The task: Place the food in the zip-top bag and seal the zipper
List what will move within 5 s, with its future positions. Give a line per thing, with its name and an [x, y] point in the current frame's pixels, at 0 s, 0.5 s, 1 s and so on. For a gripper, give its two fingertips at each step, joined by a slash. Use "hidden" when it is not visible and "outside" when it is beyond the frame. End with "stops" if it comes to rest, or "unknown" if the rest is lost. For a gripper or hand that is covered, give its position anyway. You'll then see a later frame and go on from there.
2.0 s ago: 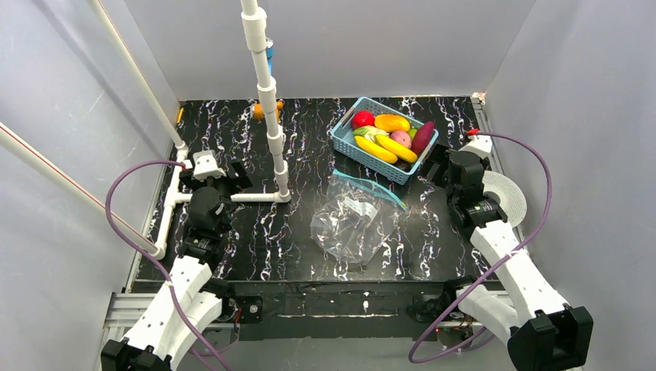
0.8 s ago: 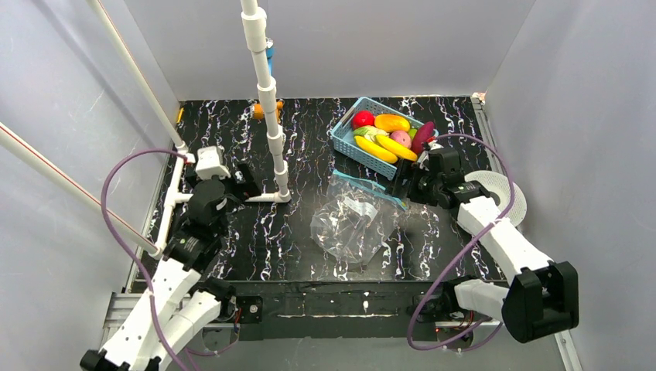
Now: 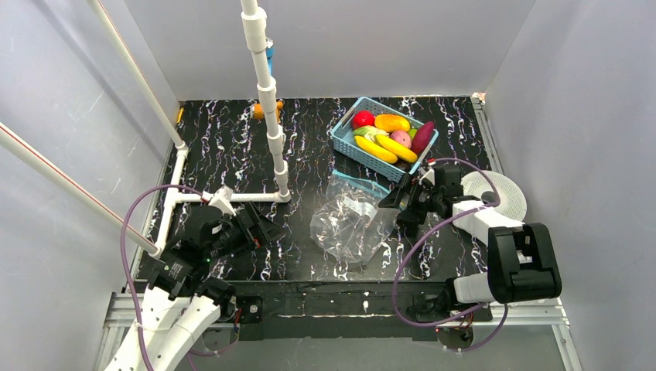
clear zip-top bag with blue zipper: [355, 217] [312, 217] [314, 218] [315, 218] [313, 221] [311, 222] [309, 224] [298, 231] [288, 243] stops
robot's left gripper: [263, 238]/[283, 230] [264, 245]/[284, 236] [262, 246]/[280, 236] [274, 239]/[291, 227] [299, 242]/[321, 234] [302, 241]/[326, 235] [297, 246]/[322, 240] [286, 231]/[311, 225] [281, 225]/[308, 219] [285, 230]/[313, 224] [295, 228]/[314, 224]
robot's right gripper: [379, 204]/[396, 215] [325, 247]/[340, 245] [351, 210]/[369, 212] [349, 208]/[358, 212] [342, 208]/[349, 213] [342, 210]/[352, 214] [337, 218]/[339, 218] [322, 224]/[322, 224] [312, 237]/[312, 237] stops

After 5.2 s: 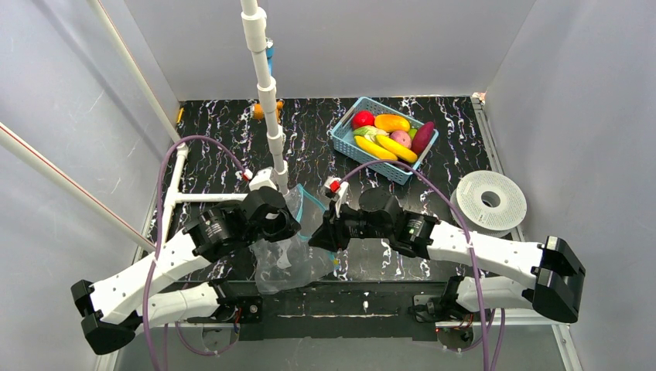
clear zip-top bag with blue zipper: [291, 245] [292, 244] [295, 242] [296, 235] [296, 223] [296, 221] [302, 219] [294, 221] [288, 231] [285, 237] [281, 239]
robot's left gripper: [299, 225]/[299, 225] [297, 226]/[297, 226] [296, 226]/[296, 226] [286, 228]/[303, 226] [281, 227]/[294, 226] [276, 224]/[299, 222] [284, 217]/[301, 215] [281, 221]/[281, 221] [283, 225]/[283, 225] [289, 227]/[289, 227] [291, 226]/[291, 226]
robot's right gripper: [308, 242]/[311, 237] [326, 210]/[347, 203] [318, 226]/[325, 224] [310, 217]/[310, 217] [304, 207]/[304, 207] [307, 208]/[307, 208] [304, 204]/[304, 204] [301, 210]/[301, 210] [304, 219]/[309, 217] [351, 152]/[370, 151] [373, 135]/[393, 129]

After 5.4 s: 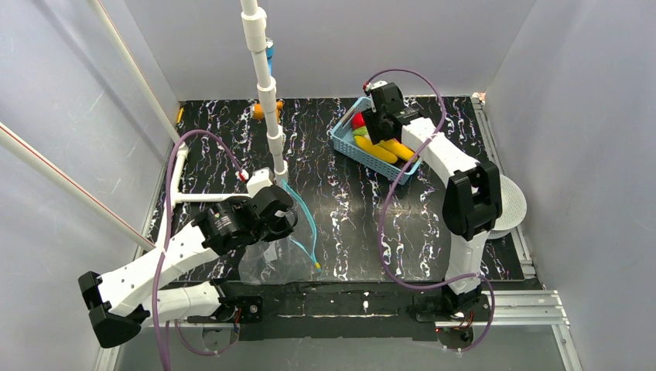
clear zip-top bag with blue zipper: [279, 241] [279, 239] [280, 237] [288, 236] [296, 235] [305, 234] [313, 226] [320, 220] [319, 223] stops
yellow banana: [397, 149] [398, 149] [399, 143] [375, 153] [349, 167] [322, 182] [314, 181] [312, 189] [321, 232] [324, 248] [324, 248]
robot's left gripper: [291, 226]/[291, 226] [290, 225]/[290, 225] [291, 219]/[291, 219] [296, 215]/[296, 215] [298, 214]/[298, 214] [303, 211]/[303, 211] [309, 210]/[309, 210] stops
robot's right gripper: [377, 137]/[396, 129] [381, 142]/[391, 137] [383, 125]/[392, 122] [376, 105]/[385, 104] [361, 139]/[368, 140] [339, 167]/[343, 167] [324, 164]/[331, 163] [322, 159]/[329, 157] [308, 168]/[316, 164] [311, 186]/[330, 173] [347, 144]/[372, 138]

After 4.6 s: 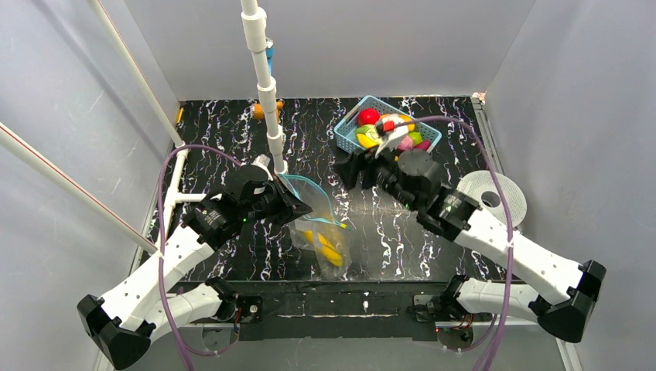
round pink onion: [403, 142] hidden [403, 142] [402, 142] [402, 141] [399, 141] [377, 149] [338, 165] [314, 186] [311, 184] [311, 190]
robot's right gripper: [333, 163]/[357, 154] [378, 127]/[406, 134] [391, 124]/[417, 133] [391, 141]/[417, 146] [392, 141]/[414, 145] [393, 128]/[416, 133] [359, 159]/[379, 156] [318, 191]/[329, 171] [307, 205]/[322, 184] [305, 197]/[322, 178] [303, 198]/[325, 175]

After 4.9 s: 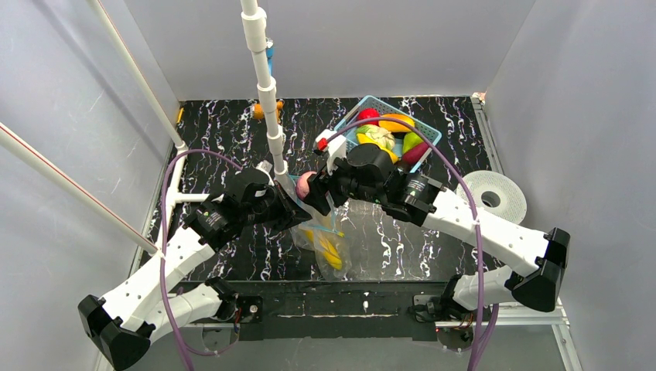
yellow banana: [326, 249] [326, 249] [324, 249] [312, 252] [304, 251] [308, 250] [314, 248] stops
round pink onion: [310, 187] [315, 198] [313, 197] [311, 198] [314, 214] [316, 227] [317, 240] [318, 244] stops
robot's right gripper: [304, 199]/[321, 179] [304, 197]/[326, 174] [308, 191]/[331, 167] [319, 202]/[340, 184] [333, 210]/[341, 206] [337, 190]/[354, 182] [369, 137]/[394, 140] [389, 134]/[412, 144] [403, 144]/[419, 150] stops

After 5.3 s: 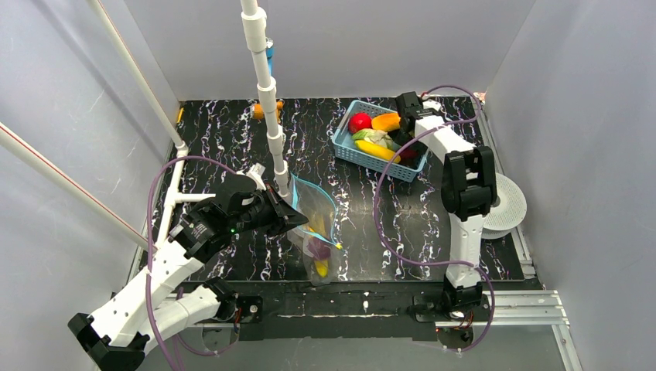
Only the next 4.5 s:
light blue plastic basket: [383, 140] [386, 150] stops
purple sweet potato: [410, 151] [414, 163] [415, 166] [413, 166] [411, 160] [405, 144] [379, 140] [327, 181] [313, 191] [313, 196]
yellow banana: [377, 152] [379, 162] stops
orange mango: [388, 122] [392, 132] stops
white and green cauliflower: [373, 138] [375, 148] stops
green pear: [400, 146] [408, 157] [410, 160] hidden hidden hidden [410, 154] stops
robot's right gripper: [406, 145]/[421, 152] [415, 154]/[419, 156] [408, 146]/[422, 152] [404, 162]/[424, 170] [407, 160]/[423, 168] [407, 135]/[424, 144] [356, 132]/[371, 132] [308, 204]/[318, 190] [309, 200]/[324, 189] [305, 205]/[324, 190]

